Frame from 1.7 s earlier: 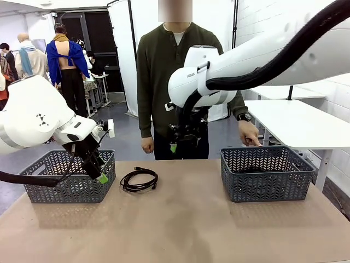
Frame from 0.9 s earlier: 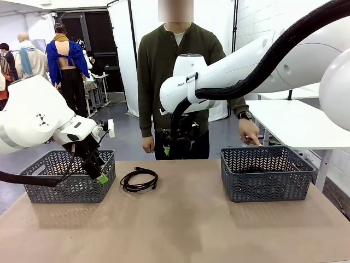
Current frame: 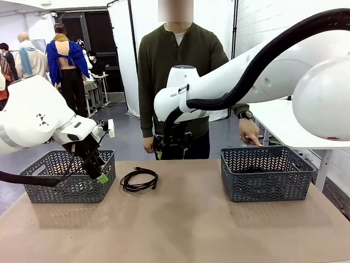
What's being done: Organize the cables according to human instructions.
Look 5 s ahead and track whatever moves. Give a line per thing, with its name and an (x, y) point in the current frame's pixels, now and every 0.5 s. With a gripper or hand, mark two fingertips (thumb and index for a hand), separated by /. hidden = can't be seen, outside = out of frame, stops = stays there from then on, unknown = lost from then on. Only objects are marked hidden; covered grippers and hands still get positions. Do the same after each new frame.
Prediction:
robot's right gripper: (182, 155)/(161, 157) (176, 163)/(155, 164) (173, 168)/(153, 169) (172, 170)/(152, 171) (172, 170)/(152, 171) (173, 174)/(153, 175) (171, 175)/(152, 176) (170, 177)/(151, 178) (171, 179)/(151, 180) (171, 180)/(153, 181) (167, 182)/(158, 182)

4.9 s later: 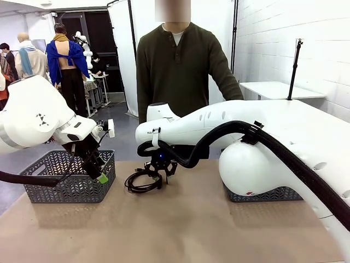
coiled black cable: (144, 181) (145, 183) (147, 177) (158, 165) (174, 161) (179, 158) (185, 155) (211, 147) (240, 142) (252, 146) (257, 149)
robot's right gripper: (168, 182)/(157, 182) (164, 181)/(162, 181) (164, 178)/(162, 178) (170, 157)/(168, 157) (192, 151)/(190, 152) (197, 144)/(196, 145) (197, 145)/(196, 145) (211, 137)/(210, 138) (240, 134)/(239, 135) (253, 138)/(253, 139) (256, 140)/(255, 140)

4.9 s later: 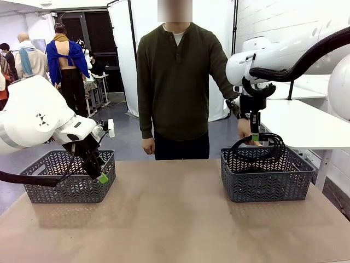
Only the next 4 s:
coiled black cable: (256, 148) (259, 152) (261, 155) (261, 161) (260, 168) (259, 173) stops
hand on the right: (247, 144)/(261, 146) (247, 144)/(261, 146) (247, 144)/(261, 145) (247, 144)/(260, 145) (247, 144)/(260, 145) (247, 144)/(260, 145) (246, 144)/(259, 145) (236, 144)/(246, 146) (207, 147)/(211, 149)
robot's right gripper: (256, 140)/(256, 141) (256, 140)/(256, 141) (262, 143)/(262, 144) (261, 150)/(261, 151) (260, 152)/(260, 153) (260, 149)/(258, 155) (259, 143)/(256, 151) stops

